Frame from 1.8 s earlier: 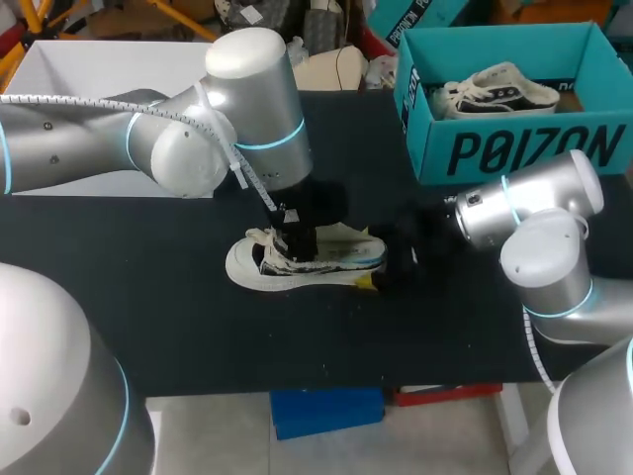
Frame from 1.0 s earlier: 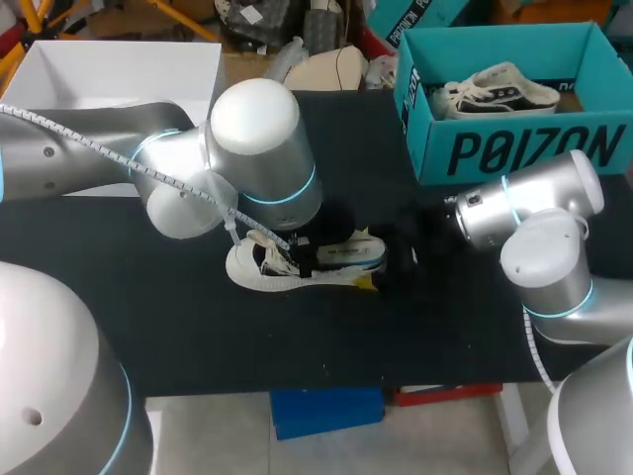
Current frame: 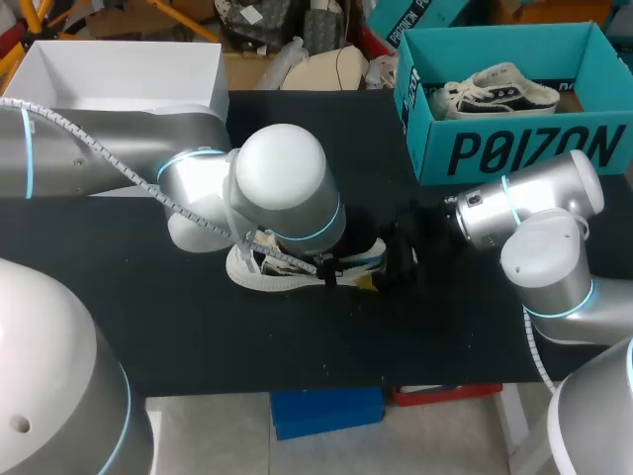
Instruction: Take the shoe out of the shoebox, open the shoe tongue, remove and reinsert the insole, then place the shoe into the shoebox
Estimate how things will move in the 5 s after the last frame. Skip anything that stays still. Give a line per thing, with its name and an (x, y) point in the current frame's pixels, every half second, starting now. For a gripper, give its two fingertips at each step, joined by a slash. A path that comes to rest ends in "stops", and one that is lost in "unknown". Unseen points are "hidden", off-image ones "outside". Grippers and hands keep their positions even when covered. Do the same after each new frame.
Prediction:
blue and white insole: (315, 257) (318, 256) (322, 255) (326, 244) (330, 217) (334, 190) (332, 186) (337, 171) (339, 159) stops
robot's left gripper: (334, 257)/(337, 271) (352, 258)/(354, 266) (355, 264)/(355, 267) (368, 245)/(369, 249) (389, 190)/(390, 193) (345, 157)/(345, 159) (333, 149)/(333, 150) (330, 126)/(329, 127) (327, 107)/(325, 108) stops
robot's right gripper: (354, 282)/(353, 248) (354, 282)/(353, 248) (354, 282)/(353, 248) (354, 282)/(353, 248) (354, 282)/(353, 248) (354, 282)/(353, 248) (354, 282)/(353, 248) (354, 282)/(353, 248) (354, 282)/(353, 248) (361, 283)/(363, 246) (367, 282)/(370, 243)

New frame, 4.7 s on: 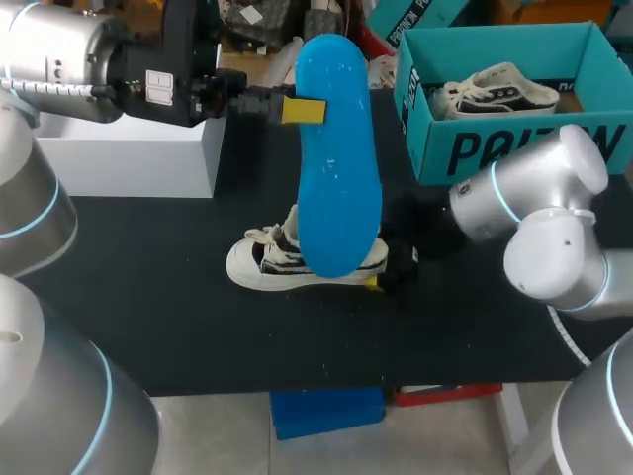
robot's right gripper: (365, 284)/(369, 246) (364, 276)/(366, 237) (354, 273)/(354, 234) (351, 279)/(349, 240) (349, 280)/(347, 241) (349, 278)/(340, 240) (357, 278)/(351, 239) (364, 284)/(360, 243) (366, 287)/(363, 248) (369, 289)/(366, 250) (375, 282)/(376, 242)

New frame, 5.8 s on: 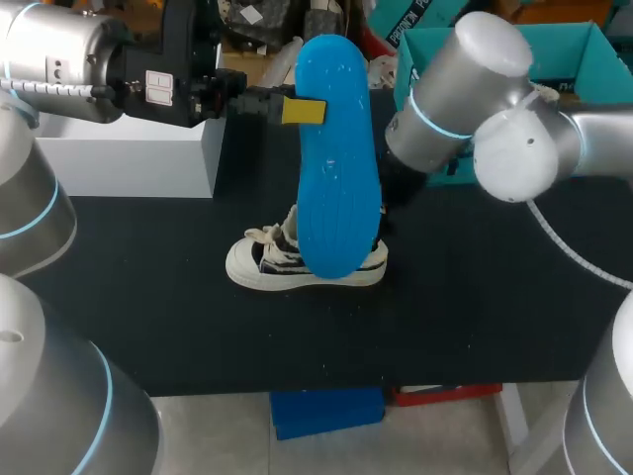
black and white canvas sneaker: (307, 257) (307, 257) (307, 257) (307, 259) (307, 259) (314, 250) (346, 210) (348, 192) (334, 193) (328, 207) (329, 219)
robot's right gripper: (354, 252)/(350, 214) (324, 248)/(321, 216) (310, 251)/(308, 223) (305, 250)/(305, 243) (307, 246)/(307, 245) (311, 234)/(311, 234) (347, 183)/(347, 182) (356, 165)/(357, 165) (354, 171)/(355, 171) (346, 193)/(346, 193) (343, 210)/(344, 210)

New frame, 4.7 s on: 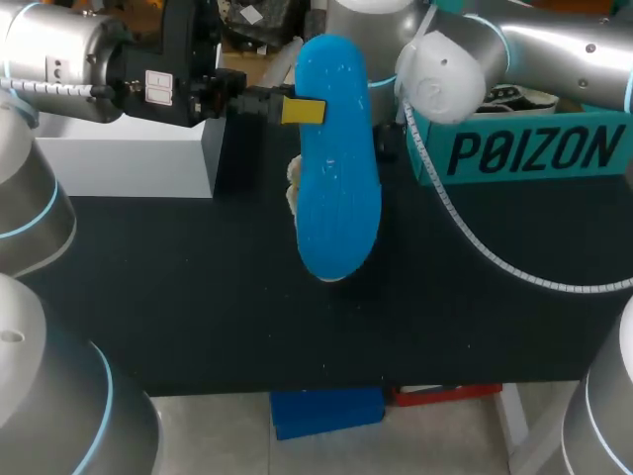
black and white canvas sneaker: (327, 216) (329, 222) (331, 228) stops
blue and white insole: (338, 158) (338, 158) (338, 158) (338, 158) (338, 158) (338, 158) (338, 158) (343, 165) (357, 178) (375, 192) (377, 199)
robot's left gripper: (324, 110)/(323, 111) (324, 110)/(323, 111) (324, 110)/(323, 111) (324, 110)/(323, 111) (324, 110)/(323, 111) (324, 110)/(323, 111) (324, 110)/(323, 111) (324, 110)/(323, 111) (352, 158)/(350, 161) (365, 182)/(364, 187) (364, 185)/(362, 189)
robot's right gripper: (345, 199)/(346, 199) (342, 217)/(343, 217) (336, 210)/(358, 213) (331, 180)/(374, 193) (343, 177)/(381, 195) (364, 165)/(390, 193) (376, 157)/(387, 192) (383, 159)/(387, 195) stops

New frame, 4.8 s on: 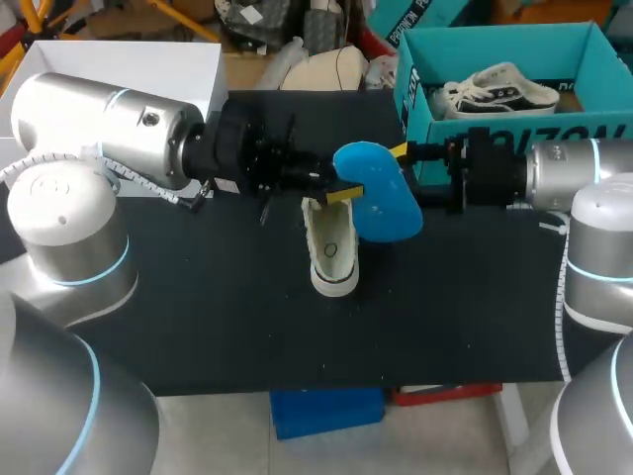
blue and white insole: (378, 192) (377, 209) (332, 272) (318, 267) (314, 252) (318, 235) (319, 231) (315, 222) (310, 209) stops
robot's left gripper: (364, 185)/(363, 190) (363, 207)/(362, 212) (317, 284)/(316, 288) (299, 303)/(299, 306) (305, 287)/(305, 289) (312, 266)/(311, 268) (312, 265)/(312, 267) (307, 251)/(306, 253) (303, 243)/(302, 245) stops
robot's right gripper: (383, 159)/(388, 195) (383, 159)/(388, 195) (383, 159)/(388, 195) (383, 159)/(388, 195) (383, 159)/(388, 195) (383, 159)/(388, 195) (383, 159)/(388, 195) (383, 159)/(388, 195) (379, 163)/(384, 197) (348, 170)/(353, 196) (325, 177)/(329, 192)

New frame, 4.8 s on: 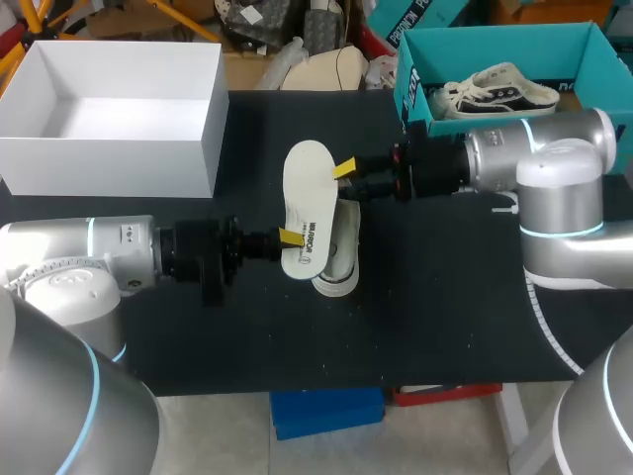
robot's left gripper: (302, 243)/(302, 245) (302, 243)/(302, 245) (302, 242)/(301, 245) (278, 231)/(270, 244) (278, 206)/(249, 220) (291, 188)/(251, 195) (305, 194)/(259, 207) (324, 192)/(271, 202) (321, 214)/(262, 220) (326, 220)/(268, 225) (326, 180)/(270, 185)
robot's right gripper: (333, 176)/(337, 192) (315, 181)/(319, 196) (311, 188)/(312, 190) stops

